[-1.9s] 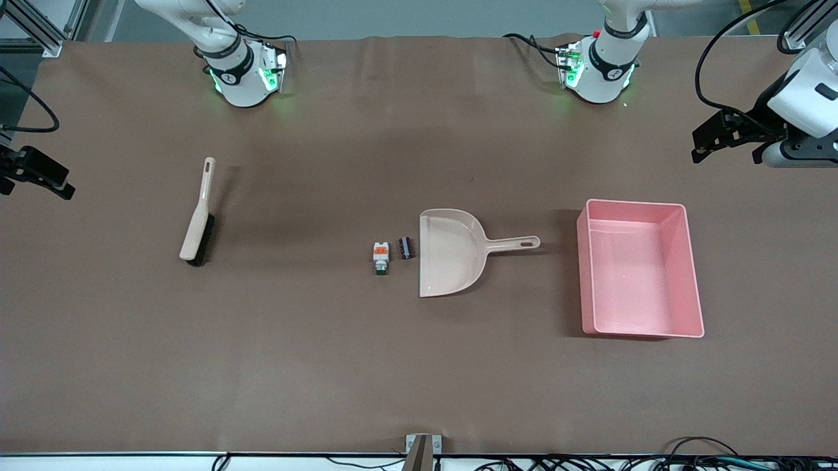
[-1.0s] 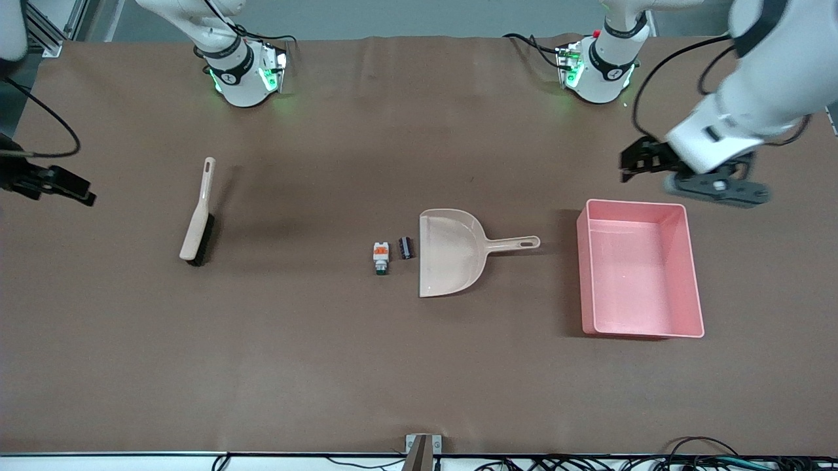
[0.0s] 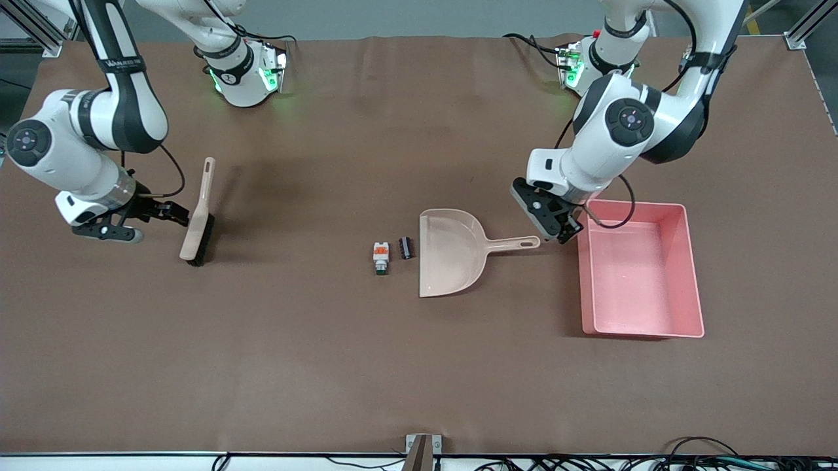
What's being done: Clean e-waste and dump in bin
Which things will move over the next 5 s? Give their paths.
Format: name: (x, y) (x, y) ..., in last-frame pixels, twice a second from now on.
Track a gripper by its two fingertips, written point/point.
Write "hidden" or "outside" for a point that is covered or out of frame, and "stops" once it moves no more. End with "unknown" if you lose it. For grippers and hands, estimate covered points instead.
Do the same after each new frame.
beige hand brush: (199, 217) (199, 217) (199, 217) (199, 218) (200, 220) (200, 221) (201, 221) (227, 225) (256, 230) (295, 236) (336, 235)
robot's left gripper: (526, 209)/(547, 238) (506, 226)/(515, 253) (493, 234)/(497, 260) (492, 233)/(495, 258) (493, 237)/(494, 257) (491, 247)/(491, 259) (501, 251)/(501, 263) (498, 250)/(499, 262) (498, 251)/(498, 263) (494, 252)/(494, 264) (490, 252)/(490, 264)
robot's right gripper: (150, 218)/(185, 222) (173, 198)/(206, 201) (188, 183)/(219, 186) (201, 186)/(212, 187) (202, 188)/(210, 189) (201, 191)/(211, 192) (201, 193)/(212, 194) (202, 195)/(211, 195) (242, 203)/(251, 203) (295, 212)/(304, 213) (341, 206)/(350, 207)

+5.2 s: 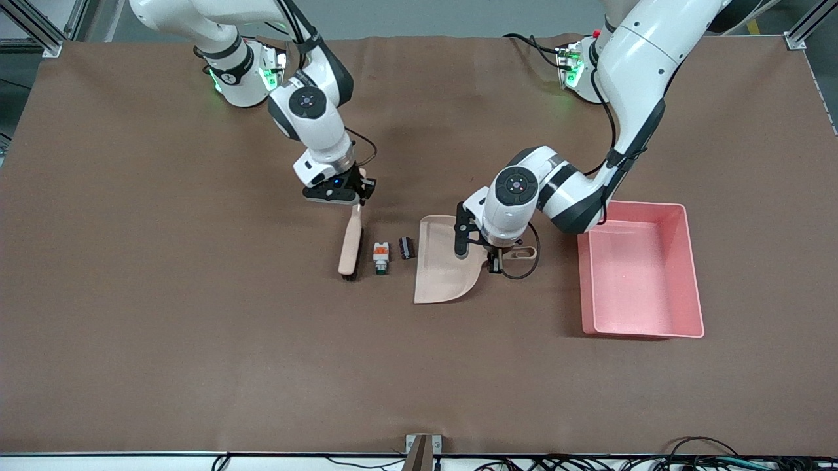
beige hand brush: (352, 233) (378, 230) (400, 227) (425, 227) (391, 241) (332, 242) (270, 240) (212, 238) (207, 234) (203, 230) (199, 228)
beige dustpan: (458, 259) (457, 259) (453, 259) (453, 259) (452, 264) (464, 274) (478, 286) (496, 297) (575, 299) (653, 300) (702, 296)
small white, orange and green switch: (381, 258) (389, 259) (411, 256) (437, 255) (435, 260) (446, 269) (459, 279) (477, 288) (556, 287) (636, 287) (673, 285)
small black capacitor: (406, 247) (407, 247) (424, 244) (449, 246) (443, 248) (459, 256) (478, 265) (501, 273) (577, 272) (654, 271) (690, 272)
robot's left gripper: (490, 252)/(490, 264) (489, 253)/(489, 265) (486, 254)/(485, 265) (486, 255)/(485, 267) (485, 258)/(485, 270) (475, 259)/(475, 272) (477, 272)/(476, 285) (540, 292)/(542, 306) (649, 293)/(655, 309) (715, 289)/(722, 305) (757, 277)/(763, 291)
robot's right gripper: (354, 202)/(363, 203) (379, 199)/(388, 200) (399, 196)/(408, 196) (425, 195)/(434, 195) (396, 207)/(405, 208) (339, 226)/(348, 228) (264, 228)/(273, 231) (214, 208)/(224, 210) (198, 199)/(207, 201) stops

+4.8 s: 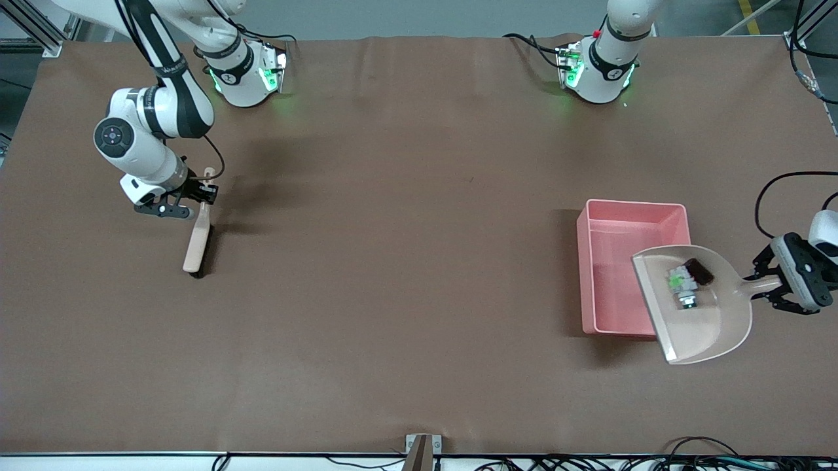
beige dustpan: (700, 301) (705, 289) (709, 277) (714, 266) (719, 275) (648, 277) (551, 266) (509, 262) (488, 262) (476, 261) (470, 259)
small white, orange and green switch: (683, 287) (657, 284) (631, 281) (606, 279) (598, 279) hidden (596, 279) stops
small black capacitor: (699, 271) (676, 273) (653, 274) (630, 276) (610, 279) hidden (605, 280) stops
robot's left gripper: (744, 283)/(751, 298) (762, 270)/(767, 284) (753, 261)/(756, 276) (763, 256)/(766, 270) (774, 264)/(775, 278) (699, 271)/(703, 286) (585, 257)/(586, 271) (540, 260)/(539, 272) (525, 260)/(526, 272) (507, 254)/(507, 266) (500, 251)/(501, 263)
robot's right gripper: (201, 200)/(210, 201) (189, 200)/(199, 201) (183, 200)/(202, 203) (163, 208)/(197, 212) (142, 212)/(178, 216) (102, 197)/(146, 201) (35, 192)/(92, 196) (40, 178)/(97, 182) (89, 150)/(143, 149) (80, 132)/(134, 131) (9, 145)/(63, 153)

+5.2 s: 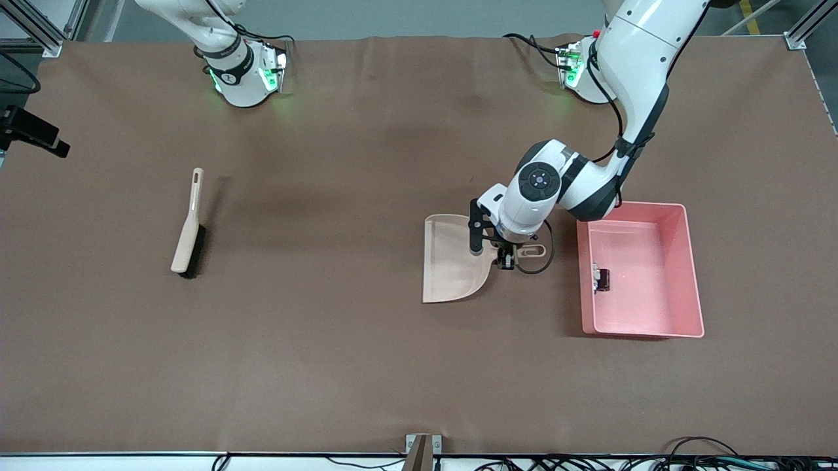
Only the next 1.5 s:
robot's left gripper: (497, 249)/(498, 263) (509, 252)/(514, 286) (577, 245)/(616, 271) (671, 212)/(725, 224)

